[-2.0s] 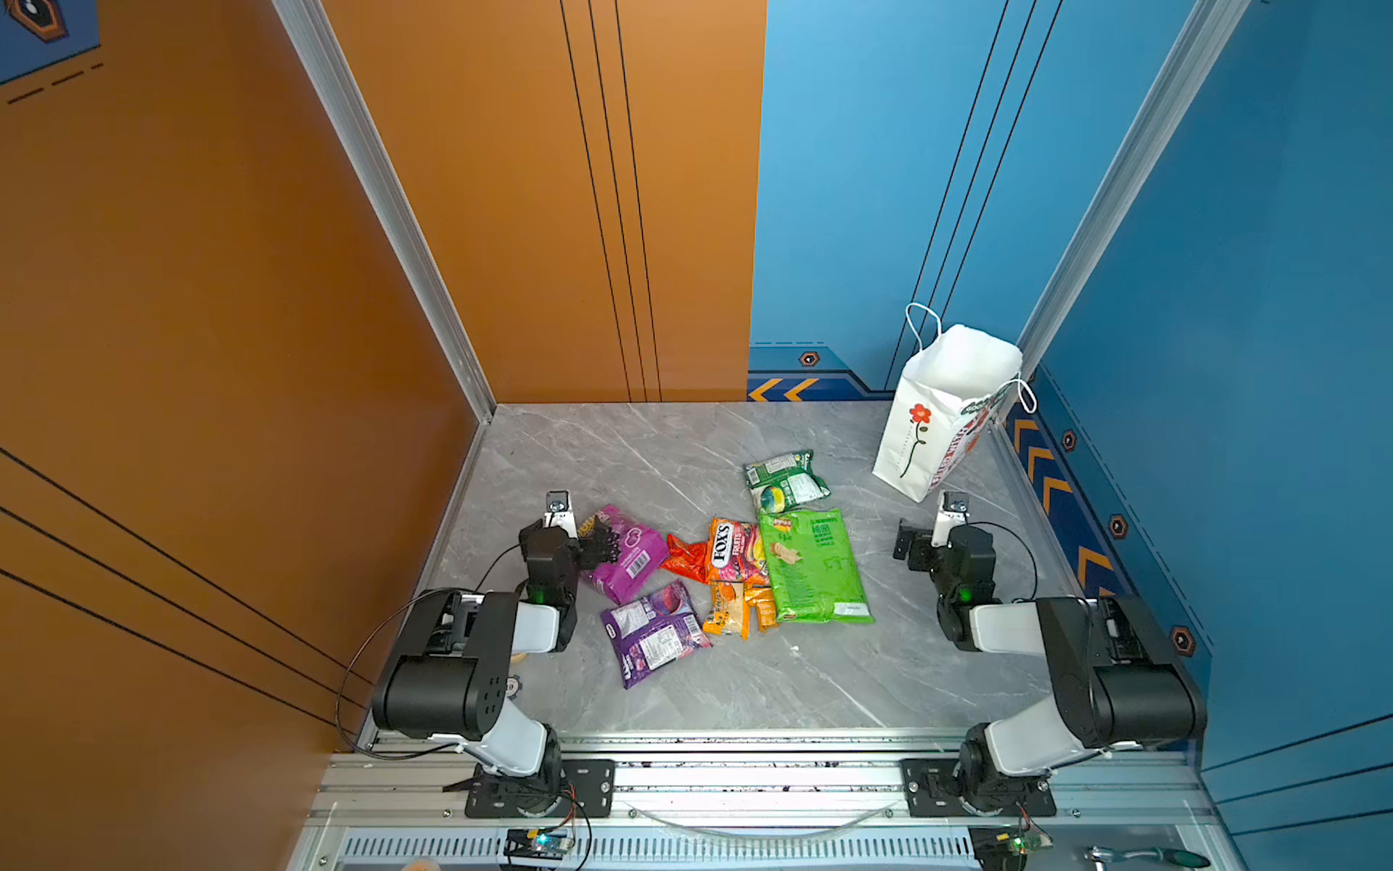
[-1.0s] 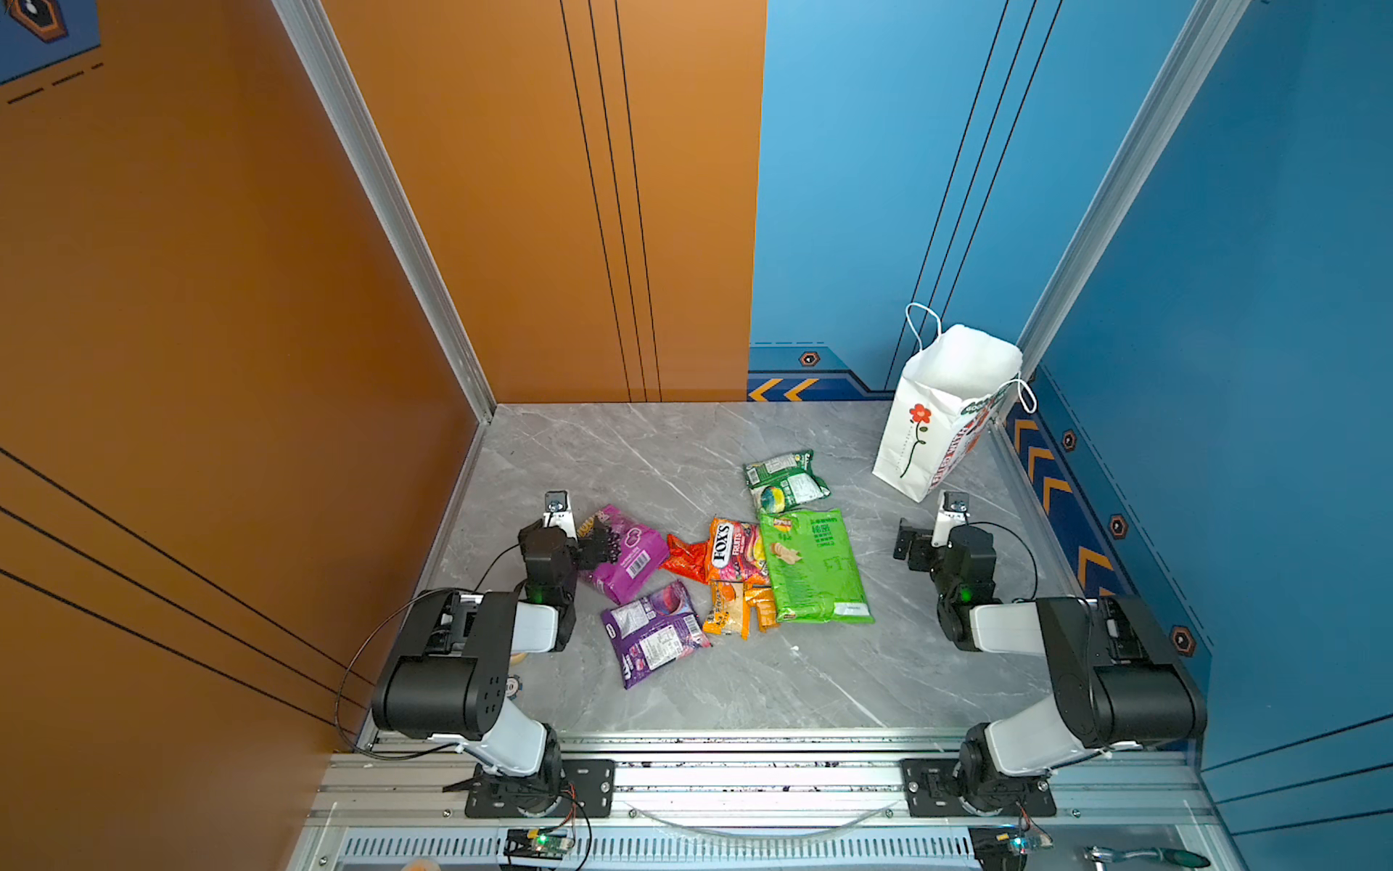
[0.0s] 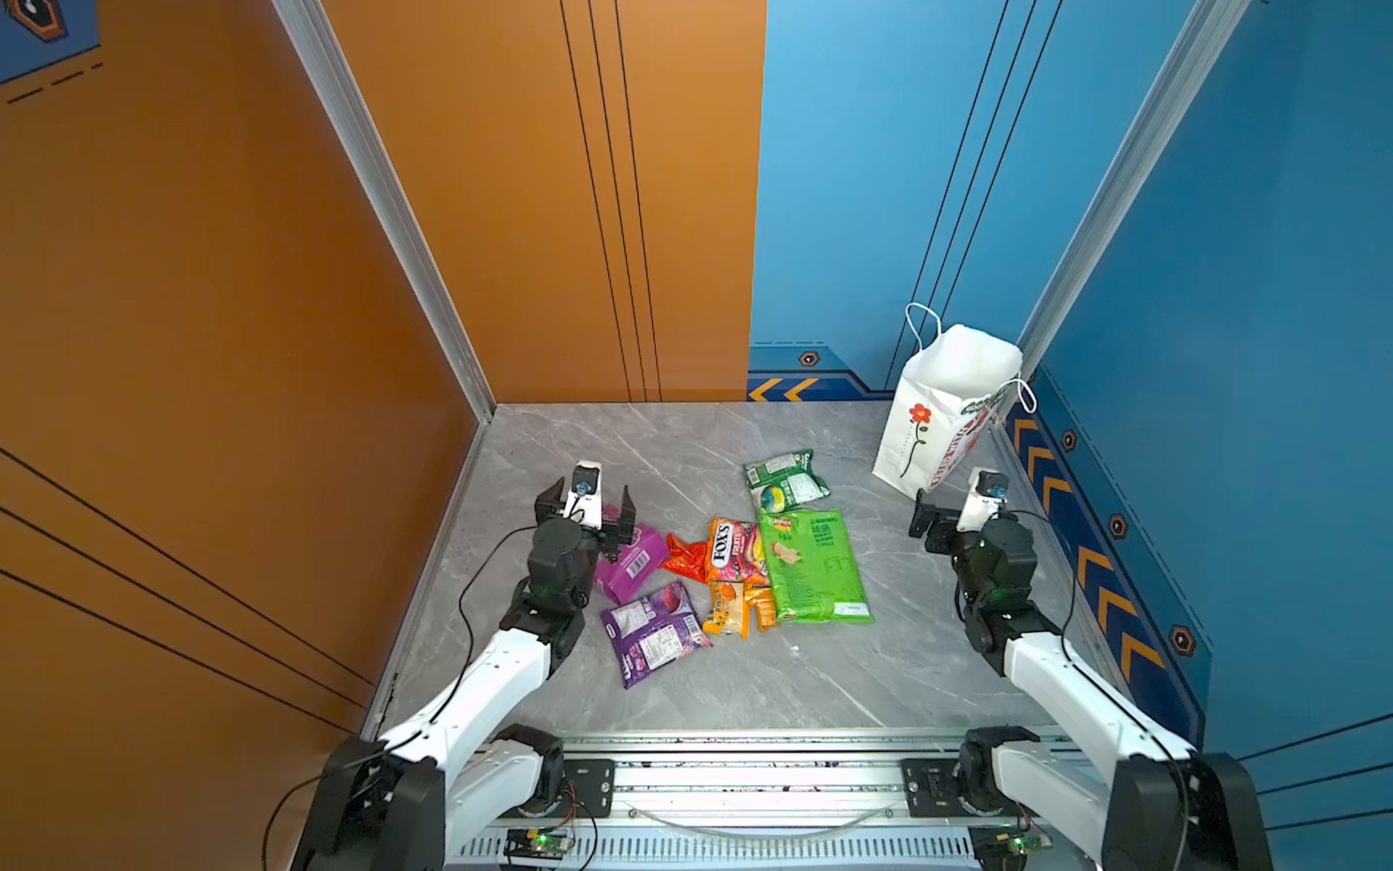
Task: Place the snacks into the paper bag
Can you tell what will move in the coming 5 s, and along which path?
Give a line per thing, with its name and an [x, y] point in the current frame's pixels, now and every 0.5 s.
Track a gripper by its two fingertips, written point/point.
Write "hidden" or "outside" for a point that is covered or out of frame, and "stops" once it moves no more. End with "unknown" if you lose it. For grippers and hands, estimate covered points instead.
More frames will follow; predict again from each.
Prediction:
white paper bag with flower print: [947, 412] [947, 412] [947, 412] [947, 412] [946, 412] [943, 414] [938, 414] [949, 435] [940, 488] [934, 536] [933, 555]
robot's left gripper: [566, 481]/[625, 490] [563, 480]/[622, 476] [574, 497]/[625, 492] [560, 503]/[616, 503] [531, 509]/[593, 502] [528, 511]/[590, 503] [523, 513]/[585, 503] [520, 517]/[582, 505] [523, 521]/[584, 510] [526, 524]/[588, 512] [588, 500]/[645, 495]
robot's right gripper: [920, 492]/[978, 500] [969, 478]/[1011, 510] [998, 423]/[1044, 461] [998, 378]/[1042, 413] [985, 377]/[1024, 403] [969, 400]/[996, 415] [979, 403]/[987, 408] [995, 421]/[996, 422] [990, 478]/[992, 479] [985, 532]/[986, 533] [982, 550]/[983, 551]

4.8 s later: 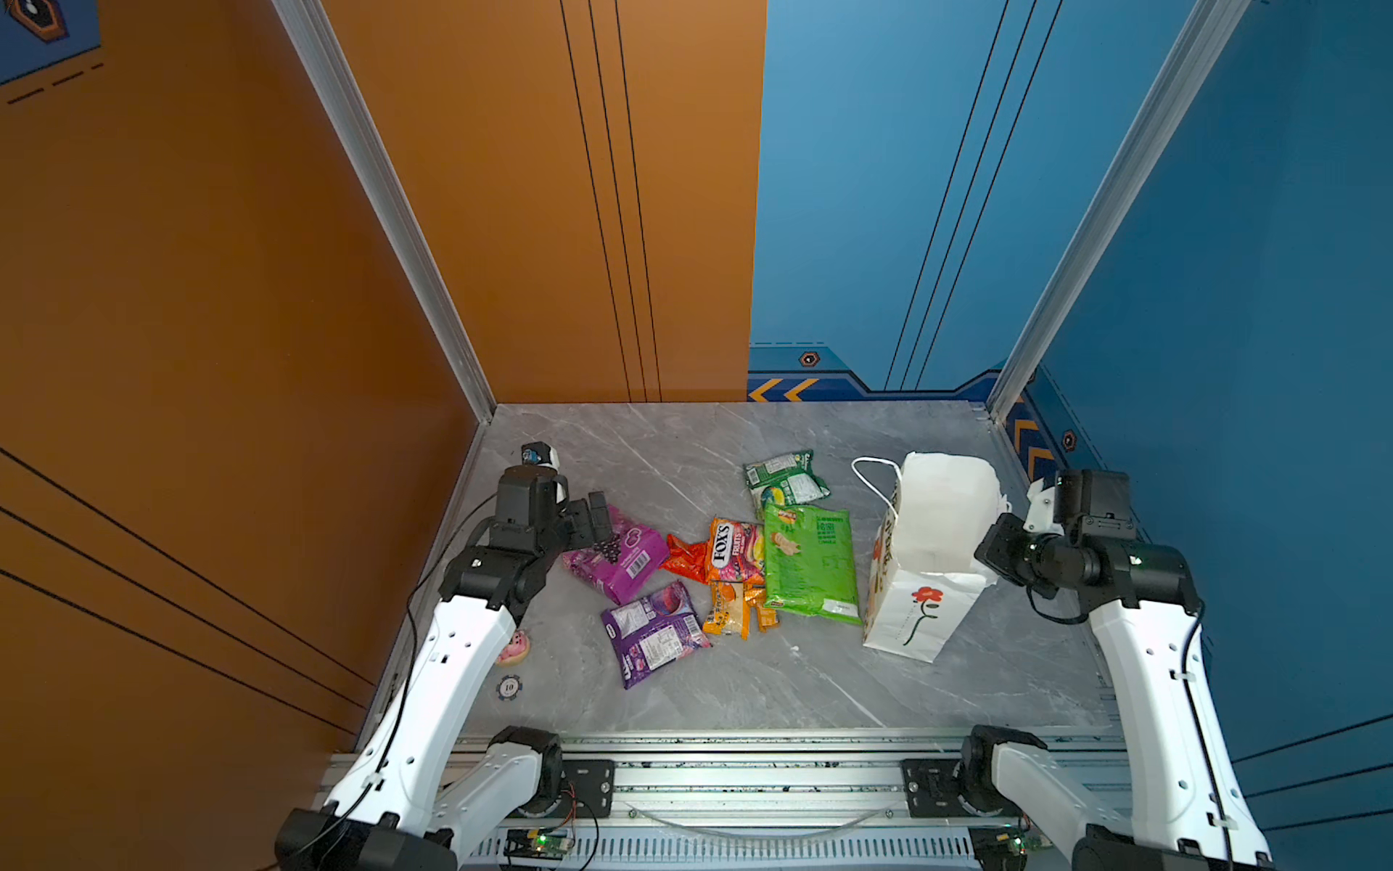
large light green chip bag: [810, 562] [810, 562] [810, 562] [812, 566] [798, 572] [768, 582] [755, 603] [755, 608] [752, 610] [762, 616] [765, 603]
robot's left gripper: [545, 514]/[604, 504] [694, 486]/[744, 487] [752, 493]/[792, 492] [773, 504]/[795, 502] [779, 516]/[780, 516] [694, 533]/[694, 532] [683, 566]/[688, 563] [668, 571]/[689, 567] [689, 546]/[736, 560] [712, 567]/[736, 574] [730, 575]/[731, 575]

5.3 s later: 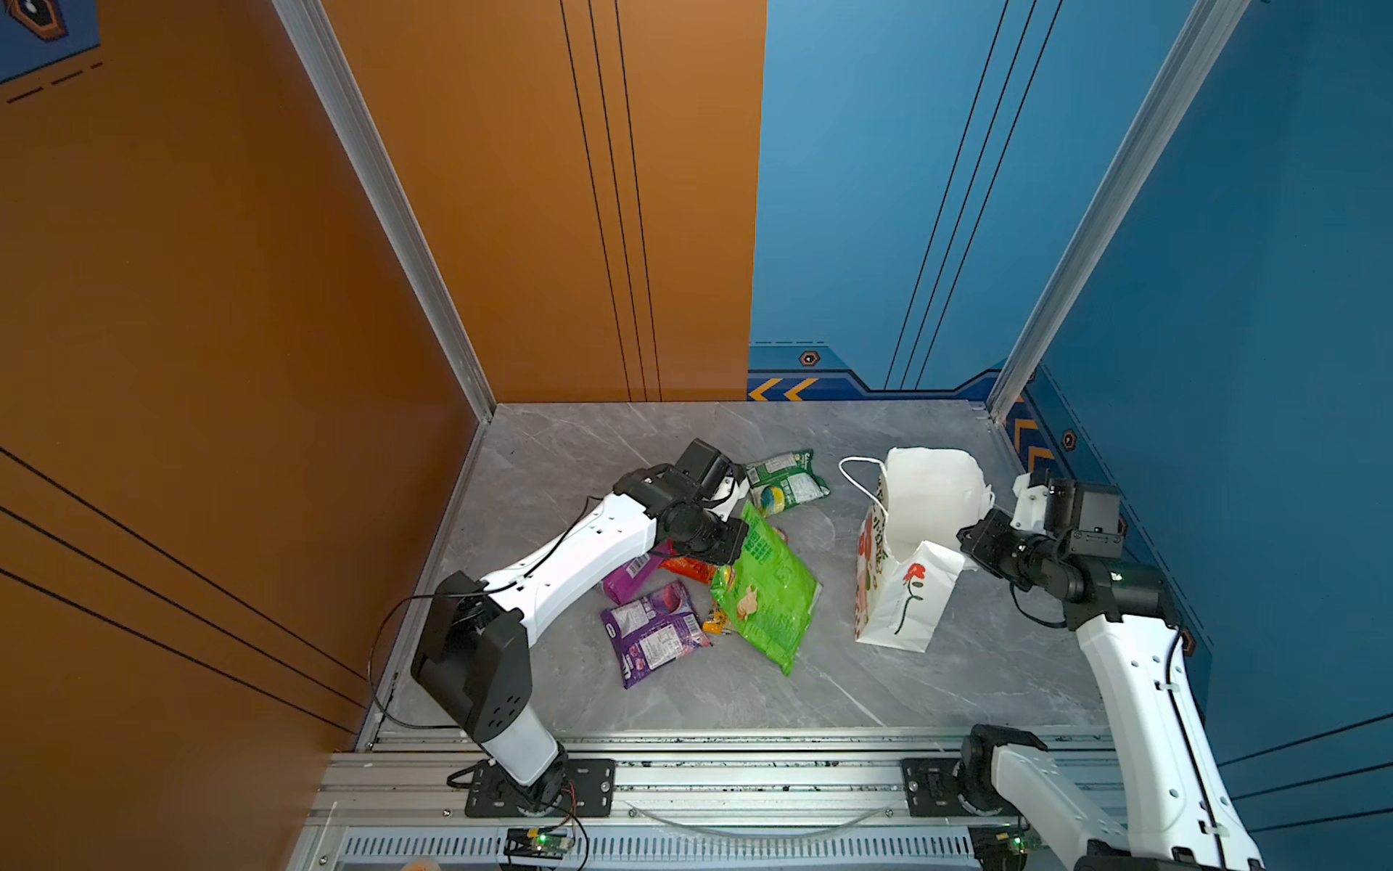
white paper bag with flower print: [921, 549] [919, 544] [909, 524] [898, 524] [891, 531] [888, 533] [888, 533] [888, 532] [882, 533] [872, 535] [862, 535]
large light green chip bag: [764, 588] [749, 526] [768, 434] [814, 373] [865, 412] [890, 441] [889, 459] [874, 469] [860, 485] [846, 506] [835, 519]
robot's left gripper: [738, 556]/[739, 556] [743, 503]/[744, 504] [758, 390]/[759, 391] [808, 317]/[809, 317] [879, 361]/[880, 361] [914, 400]/[915, 401] [907, 418]/[908, 419] [895, 435]/[895, 435] [881, 451]/[882, 452] [862, 474]/[863, 474] [849, 486]/[850, 487]
robot's right gripper: [959, 535]/[961, 536] [959, 534]/[961, 535] [951, 520]/[953, 521] [938, 517]/[940, 518] [933, 518]/[935, 519] [929, 519]/[931, 520] [929, 519]/[931, 520] [929, 519]/[931, 520] [929, 519]/[931, 520] [916, 522]/[918, 523] [897, 523]/[900, 523]

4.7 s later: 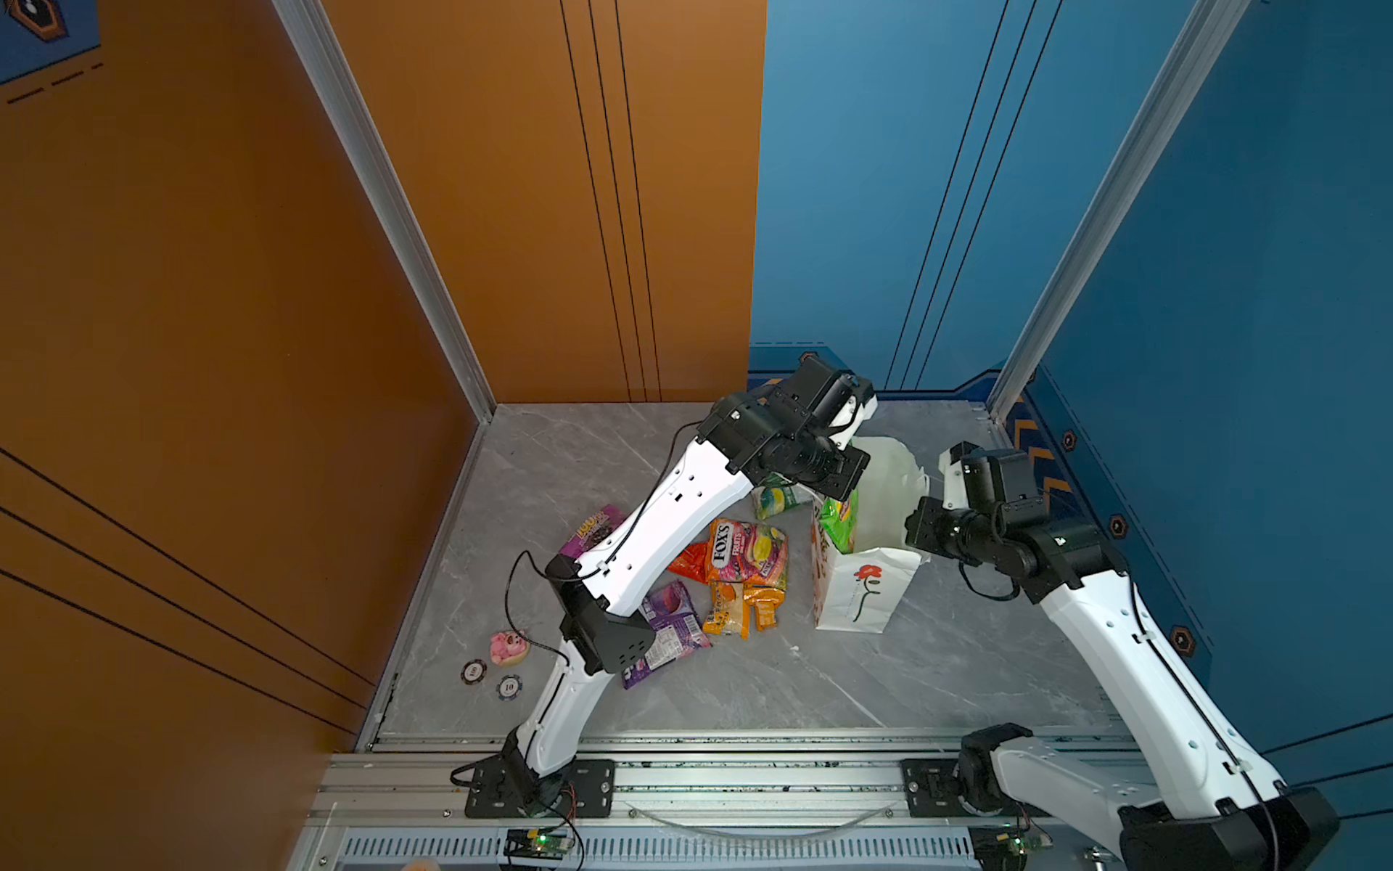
white paper bag with flower print: [868, 536] [858, 534] [849, 533] [851, 531] [877, 518] [919, 523] [909, 527] stops
large light green chip bag: [840, 514] [832, 522] [825, 530] [829, 533] [879, 527] [921, 529] [913, 525] stops
robot's left gripper: [855, 479]/[856, 479] [846, 487]/[847, 488] [829, 489]/[830, 489] [820, 486]/[834, 489] [809, 463]/[840, 473] [725, 452]/[765, 462] [632, 509]/[671, 504] [596, 578]/[638, 571] [587, 643]/[626, 629] [611, 664]/[639, 651] [635, 648]/[643, 645]
robot's right gripper: [908, 523]/[910, 524] [885, 522]/[887, 523] [888, 519]/[890, 519] [892, 518]/[894, 518] [915, 511]/[917, 512] [957, 517]/[959, 517] [926, 508]/[928, 508] stops

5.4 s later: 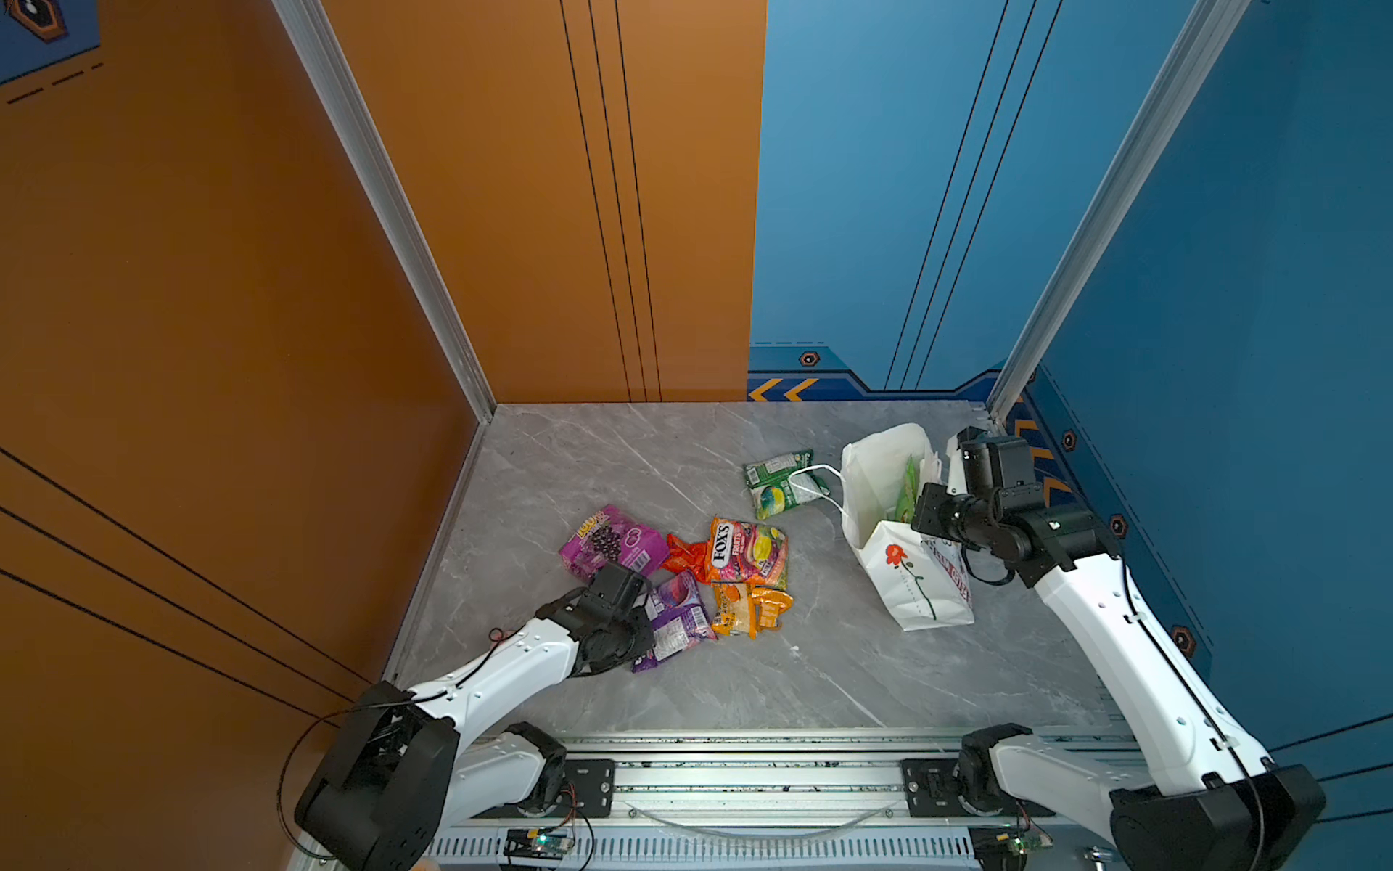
white paper bag with flower print: [903, 529] [903, 529] [899, 530] [879, 536] [873, 529] [866, 533] [853, 530] [839, 527] stops
large light green chip bag: [908, 523] [908, 523] [902, 524] [873, 533] [860, 538] [847, 542] [835, 542] [823, 542] stops
purple and white snack pouch: [664, 621] [666, 623] [650, 598] [646, 549] [694, 481] [788, 449] [810, 466] [832, 484] [832, 499] [829, 514] [829, 515]
robot's left gripper: [638, 646]/[642, 644] [636, 645]/[640, 643] [632, 597]/[636, 596] [637, 554]/[642, 553] [691, 481]/[695, 481] [779, 446]/[784, 447] [815, 446]/[820, 447] [832, 468]/[837, 469] [839, 483]/[843, 484] [839, 486]/[843, 488] [836, 494]/[840, 495]
robot's right gripper: [920, 507]/[923, 507] [920, 507]/[923, 507] [920, 507]/[923, 507] [885, 514]/[887, 514] [885, 509]/[886, 509] [879, 509]/[881, 509] [871, 500]/[872, 500] [867, 504]/[868, 504] stops

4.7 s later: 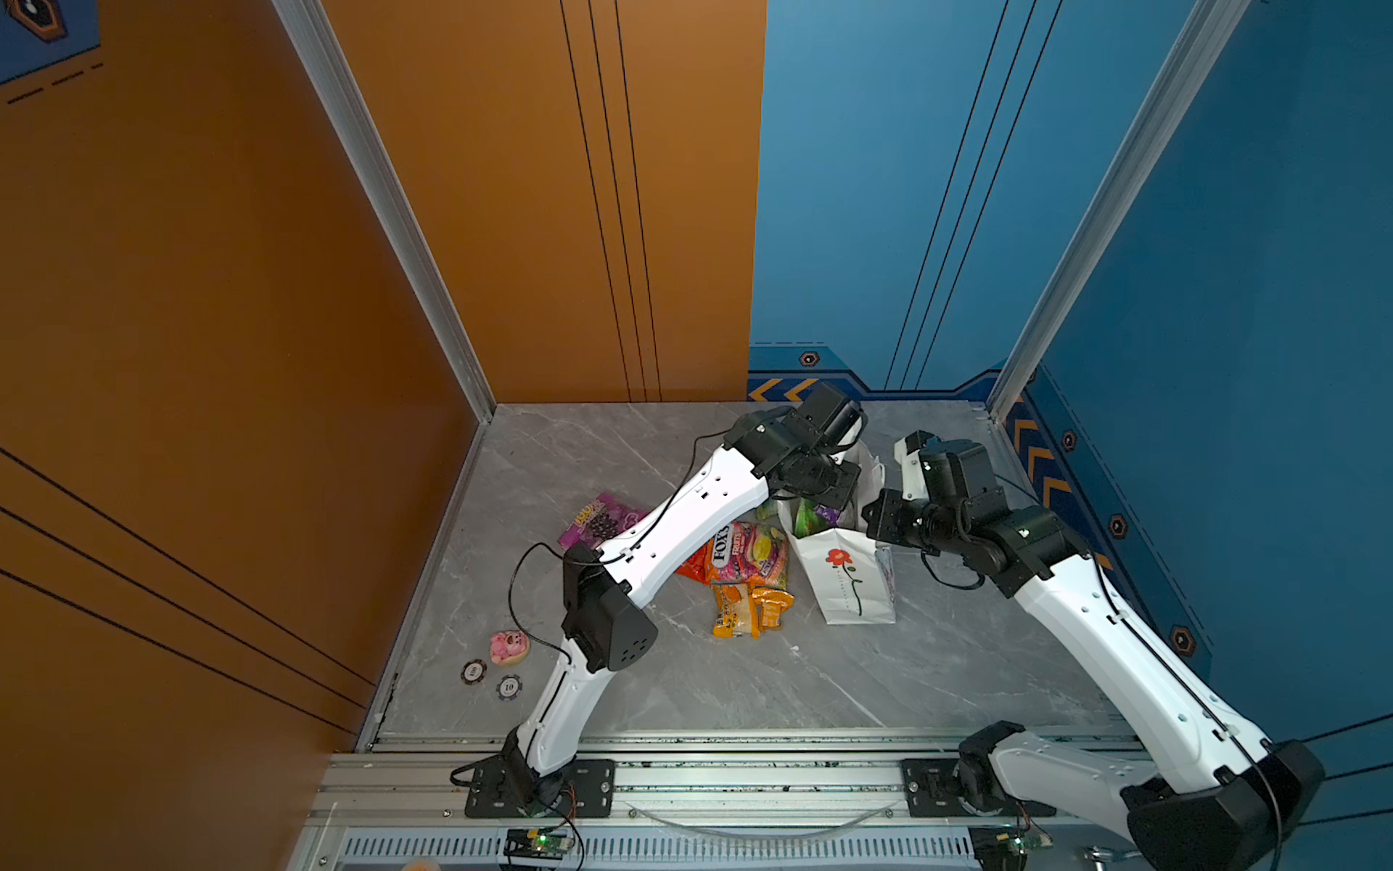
white paper bag with flower print: [838, 536] [838, 536] [838, 536] [865, 528] [906, 527] stops
large light green chip bag: [823, 542] [823, 542] [821, 542] [840, 538] [878, 521] [889, 516] stops
purple and white snack pouch: [829, 514] [829, 516] [831, 529] [853, 529] [891, 525] stops
small dark green snack packet: hidden hidden hidden [786, 481] [786, 481] [786, 481] [786, 481] [786, 481] [763, 494] [724, 495] [716, 494]
robot's left gripper: [836, 487]/[841, 489] [837, 492]/[841, 494] [833, 485]/[848, 490] [814, 444]/[844, 453] [706, 420]/[748, 415] [745, 453]/[785, 448] [771, 471]/[812, 467] [772, 486]/[807, 491] [743, 502]/[772, 511] [691, 489]/[724, 497] [741, 484]/[773, 496]
robot's right gripper: [864, 513]/[865, 513] [864, 513]/[865, 513] [866, 512]/[867, 513] [894, 511]/[895, 512] [940, 513]/[941, 514] stops

